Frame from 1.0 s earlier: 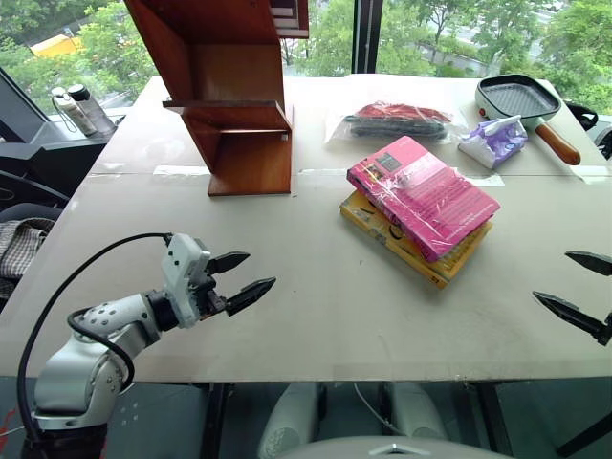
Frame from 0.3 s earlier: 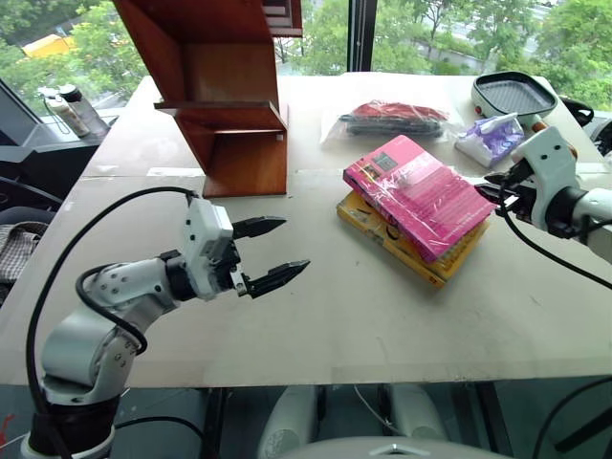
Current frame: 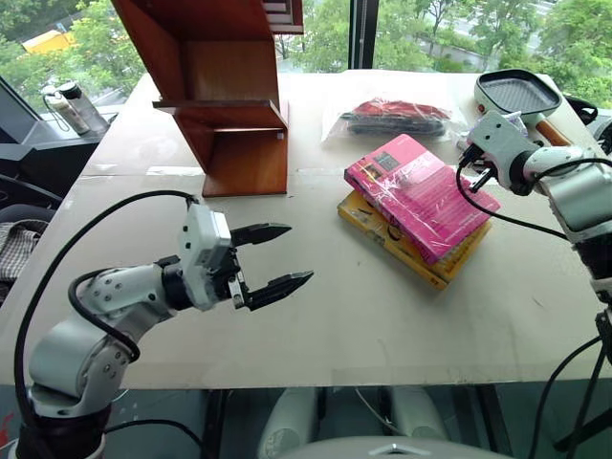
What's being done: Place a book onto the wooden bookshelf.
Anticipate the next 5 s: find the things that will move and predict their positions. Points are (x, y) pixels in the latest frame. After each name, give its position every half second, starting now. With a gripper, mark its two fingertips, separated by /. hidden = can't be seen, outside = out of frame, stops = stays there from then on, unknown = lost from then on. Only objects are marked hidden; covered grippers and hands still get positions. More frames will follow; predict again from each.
pink book: (419, 193) (412, 196) (395, 204) (397, 208) (399, 208) (397, 208) (391, 182) (377, 92) (285, 86) (212, 85) (216, 89)
left gripper: (292, 228)/(314, 273) (290, 239)/(314, 283) (288, 246)/(311, 286) (300, 246)/(321, 259) (348, 220)/(349, 227) (378, 212)/(373, 230) (364, 204)/(360, 210) (324, 131)/(319, 128) (235, 94)/(234, 103) (170, 63)/(172, 87) (241, 68)/(252, 117)
right gripper: (459, 168)/(457, 173) (441, 175)/(440, 179) (431, 180)/(430, 184) (474, 198)/(465, 212) (510, 233)/(486, 281) (516, 238)/(487, 287) (506, 225)/(475, 274) (483, 176)/(456, 228) (502, 150)/(471, 204) (523, 127)/(488, 182) (514, 134)/(480, 184)

